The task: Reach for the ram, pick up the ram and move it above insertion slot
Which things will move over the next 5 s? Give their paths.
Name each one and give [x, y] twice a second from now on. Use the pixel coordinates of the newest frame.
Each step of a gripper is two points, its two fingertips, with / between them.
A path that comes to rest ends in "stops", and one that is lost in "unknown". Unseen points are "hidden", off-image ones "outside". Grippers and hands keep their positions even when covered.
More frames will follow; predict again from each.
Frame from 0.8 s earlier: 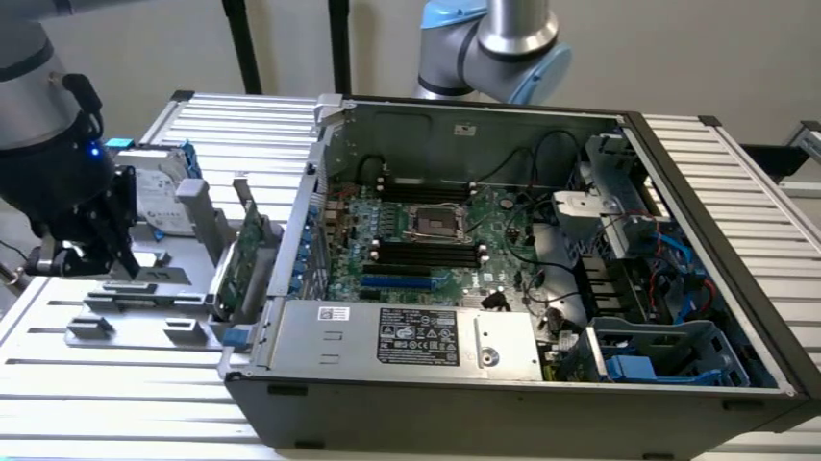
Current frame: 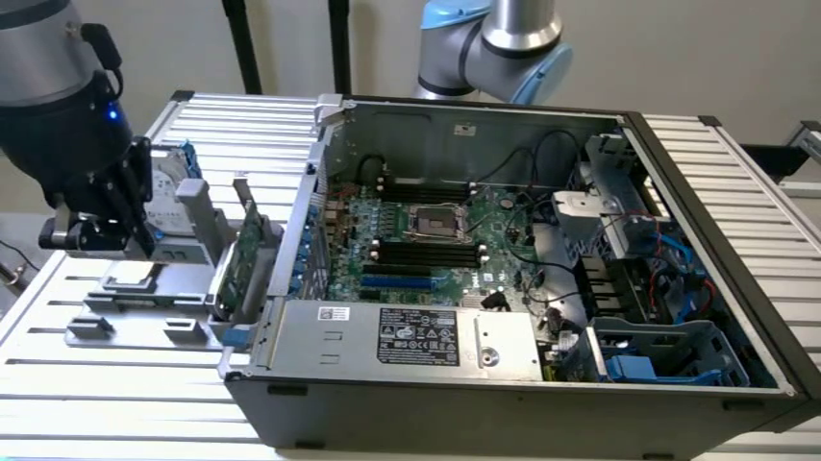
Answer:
green RAM stick: [137, 251] [147, 234] [156, 217] [176, 203] [201, 194] [229, 191] [256, 191] [282, 190] [309, 190] [336, 190] [360, 188]
gripper: [148, 251]/[146, 254] [161, 234]/[159, 237] [175, 215]/[174, 218] [193, 199]/[192, 203] [219, 194]/[218, 197] [247, 192]/[246, 195] [275, 190]/[274, 194] [301, 190]/[300, 193] [327, 190]/[327, 193] [353, 190]/[353, 194] [377, 190]/[378, 193]

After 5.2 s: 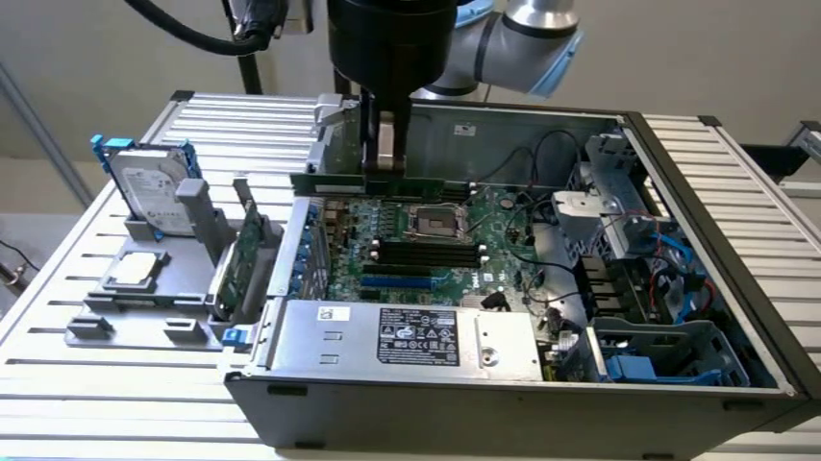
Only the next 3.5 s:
green RAM stick: [368, 186] [383, 177] [397, 169] [410, 161] [417, 159] [424, 157] [431, 154] [436, 152]
gripper: [385, 188]/[385, 191] [399, 179]/[399, 183] [412, 171]/[412, 174] [425, 163]/[425, 166] [438, 157]/[438, 160] [443, 154]/[443, 156] stops

